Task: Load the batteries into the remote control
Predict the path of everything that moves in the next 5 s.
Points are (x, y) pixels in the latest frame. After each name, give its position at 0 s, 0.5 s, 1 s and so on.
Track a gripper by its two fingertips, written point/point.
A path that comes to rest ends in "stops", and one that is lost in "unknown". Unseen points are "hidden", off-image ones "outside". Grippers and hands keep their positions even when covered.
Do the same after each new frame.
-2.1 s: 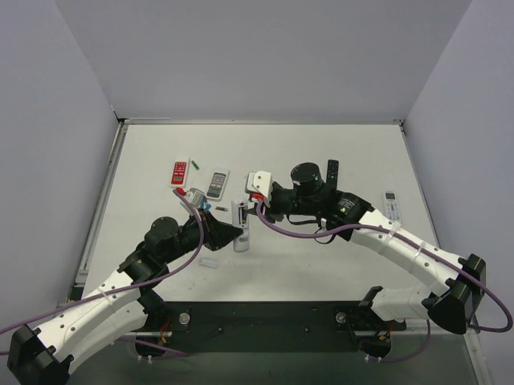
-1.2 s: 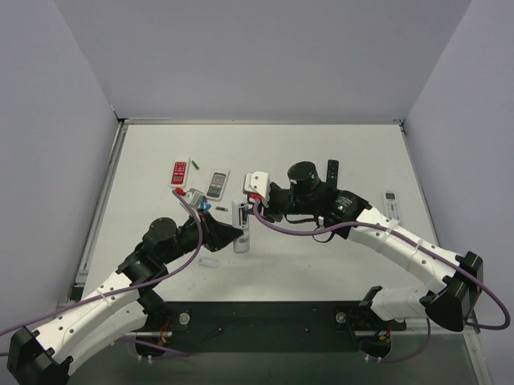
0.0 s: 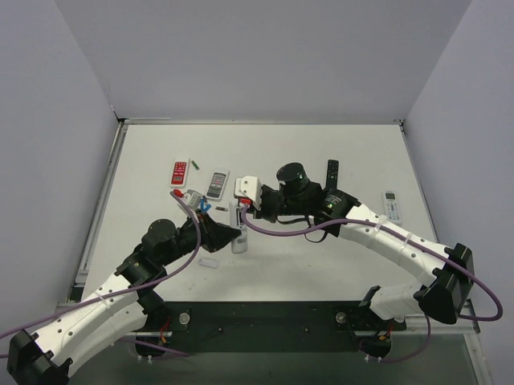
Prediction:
white remote with open battery compartment: (239, 226) (239, 222) (237, 221) (238, 219) (238, 218) (237, 219) (237, 221) (235, 222) (233, 224) (230, 224) (215, 226)
dark battery: (239, 215) (239, 213) (237, 210) (237, 208) (237, 207) (237, 207) (236, 210) (234, 212) (232, 213) (228, 214) (221, 217)
robot's left gripper: (237, 229)/(239, 230) (237, 225)/(239, 226) (235, 225)/(238, 226) (236, 223)/(239, 224) (236, 221)/(239, 222) (236, 222)/(239, 223) (236, 225)/(238, 226) (235, 225)/(237, 226) (233, 225)/(236, 226) (231, 228)/(234, 229) (219, 228)/(222, 228)
robot's right gripper: (243, 211)/(243, 208) (247, 215)/(248, 211) (250, 203)/(261, 187) (240, 200)/(248, 193) (239, 199)/(245, 195) (240, 201)/(244, 198) (239, 205)/(242, 203) (236, 206)/(238, 204) (232, 208)/(235, 205) (231, 212)/(234, 208) (232, 215)/(240, 203)

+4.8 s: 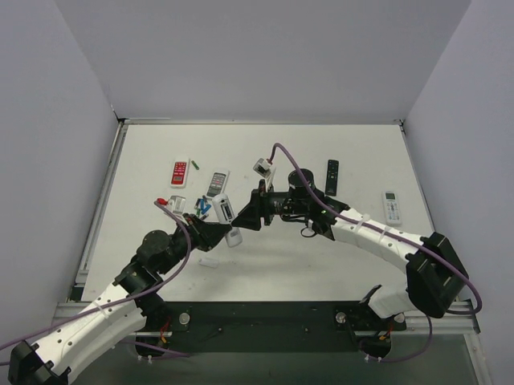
white remote with open battery compartment: (226, 221) (203, 232) (180, 234) (177, 235) (179, 235) (195, 235) (220, 225) (239, 219) (247, 214) stops
dark battery: (224, 211) (217, 224) (217, 224) (217, 224) (217, 224) hidden (254, 218) (248, 205) (245, 203) (246, 204) hidden
robot's left gripper: (226, 224)/(229, 225) (202, 235)/(206, 234) (179, 238)/(183, 236) (176, 239)/(180, 237) (177, 238)/(181, 237) (194, 237)/(198, 236) (222, 229)/(224, 228) (240, 221)/(242, 221) (248, 216)/(250, 216) stops
robot's right gripper: (233, 222)/(238, 214) (231, 208)/(239, 199) (222, 225)/(227, 217) (219, 227)/(224, 219) (218, 228)/(220, 223) (234, 236)/(235, 233) (257, 222)/(260, 220) (253, 213)/(255, 211) (251, 215)/(254, 214) (248, 214)/(251, 213) (244, 210)/(247, 209)

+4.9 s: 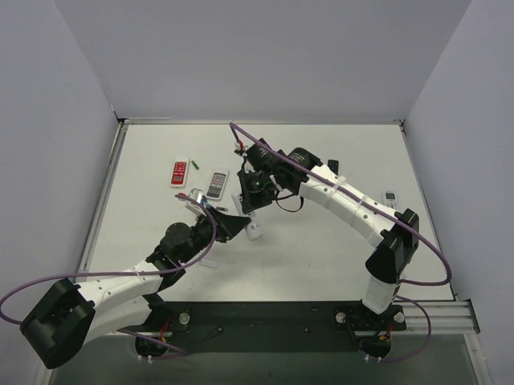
white remote with open battery compartment: (247, 215) (244, 216) (242, 217) (239, 217) (240, 218) (242, 218) (242, 219) (240, 219) (237, 221) (229, 222) (188, 226)
dark battery: hidden hidden hidden (236, 206) (237, 208) hidden hidden hidden (235, 212) (227, 212) (183, 217)
robot's left gripper: (247, 218)/(249, 218) (244, 219)/(246, 219) (242, 219)/(243, 218) (238, 219)/(240, 218) (240, 221)/(241, 220) (241, 219)/(242, 218) (241, 221)/(242, 220) (239, 221)/(241, 221) (238, 225)/(240, 224) (230, 225)/(233, 224) (187, 230)/(190, 228)
robot's right gripper: (244, 210)/(248, 209) (239, 209)/(245, 208) (237, 209)/(249, 204) (249, 213)/(254, 200) (244, 210)/(245, 201) (243, 216)/(242, 209) (242, 216)/(242, 212) (239, 216)/(239, 213) (230, 210)/(230, 207) (225, 208)/(231, 195) (231, 240)/(241, 223)

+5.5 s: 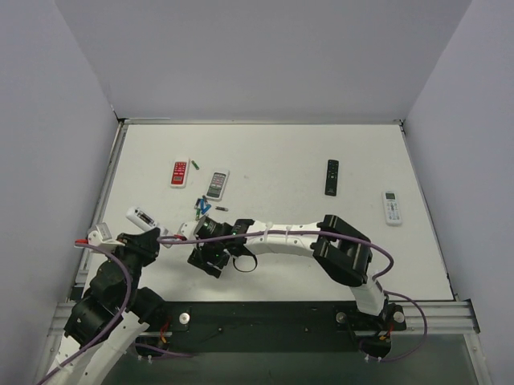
white remote with open battery compartment: (150, 226) (157, 228) (170, 229) (194, 227) (204, 227) (207, 228) (207, 228) (209, 229) (227, 244) (240, 253) (238, 255)
white battery cover: hidden hidden hidden (277, 249) (277, 249) (277, 249) (278, 249) (279, 249) (285, 243) (290, 240) (280, 235)
dark battery: (143, 217) (151, 218) (165, 219) (191, 216) (202, 216) (204, 217) (205, 217) (207, 217) (227, 232) (241, 242) (239, 244)
robot's left gripper: (152, 231)/(156, 228) (152, 235)/(156, 233) (171, 233)/(174, 231) (197, 229)/(200, 228) (204, 230)/(207, 230) (208, 232)/(210, 232) (207, 232)/(210, 232) (209, 233)/(212, 233) (227, 246)/(230, 245) (238, 255)/(241, 254) (224, 257)/(236, 252)
robot's right gripper: (210, 271)/(217, 254) (212, 264)/(216, 256) (256, 257)/(259, 251) (278, 253)/(287, 238) (266, 239)/(271, 232) (266, 246)/(269, 240) (267, 248)/(270, 243) (269, 247)/(270, 245) (276, 231)/(277, 229) stops

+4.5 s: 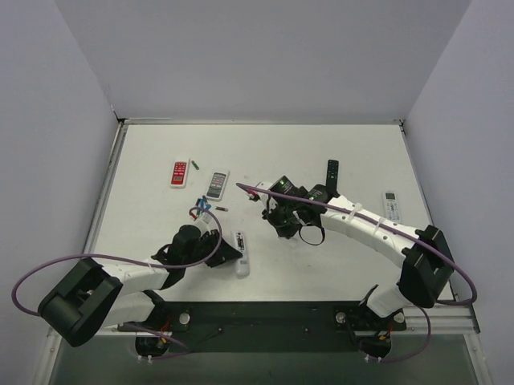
white battery cover: (290, 240) (280, 235) (267, 231) (255, 230) (259, 234) (281, 252) (292, 261) (292, 260) (294, 260) (292, 265) (284, 255)
robot's left gripper: (238, 255)/(241, 254) (223, 257)/(235, 252) (229, 222)/(240, 232) (251, 218)/(254, 238) (254, 225)/(254, 238) (252, 229)/(252, 230) (227, 225)/(235, 229) (219, 233)/(231, 235) (220, 234)/(233, 237) (221, 235)/(233, 237) (227, 238)/(239, 240)
robot's right gripper: (280, 234)/(281, 233) (276, 233)/(278, 231) (262, 224)/(264, 222) (250, 221)/(251, 219) (248, 224)/(249, 222) (250, 224)/(251, 222) (279, 245)/(293, 238) (299, 265)/(309, 264) (296, 266)/(304, 265) (297, 267)/(301, 266) (293, 253)/(295, 252)

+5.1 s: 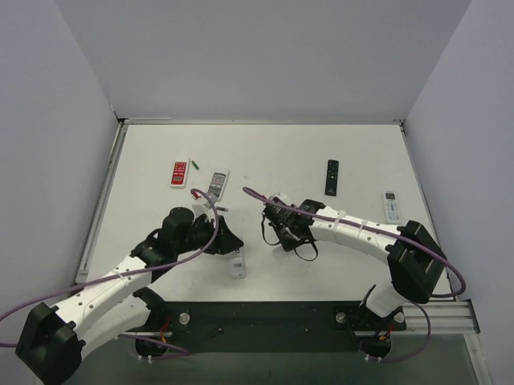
white battery cover: (281, 250) (265, 227) (264, 224) (262, 221) (259, 219) (257, 215) (256, 213) (256, 214) (258, 213) (253, 212) (249, 217)
robot's left gripper: (231, 240)/(242, 242) (251, 230)/(260, 233) (260, 227)/(266, 229) (257, 230)/(260, 231) (256, 227)/(256, 227) (252, 223)/(252, 223) (252, 219)/(252, 219) (247, 217)/(256, 223) (241, 206)/(249, 213) (251, 206)/(253, 216) (254, 203)/(254, 211)
robot's right gripper: (289, 247)/(292, 246) (273, 220)/(275, 218) (269, 218)/(271, 216) (268, 218)/(270, 216) (266, 210)/(286, 202) (256, 200)/(273, 204) (253, 202)/(261, 206) (254, 203)/(258, 205) (257, 201)/(260, 200) (251, 199)/(252, 195) (248, 203)/(248, 199)

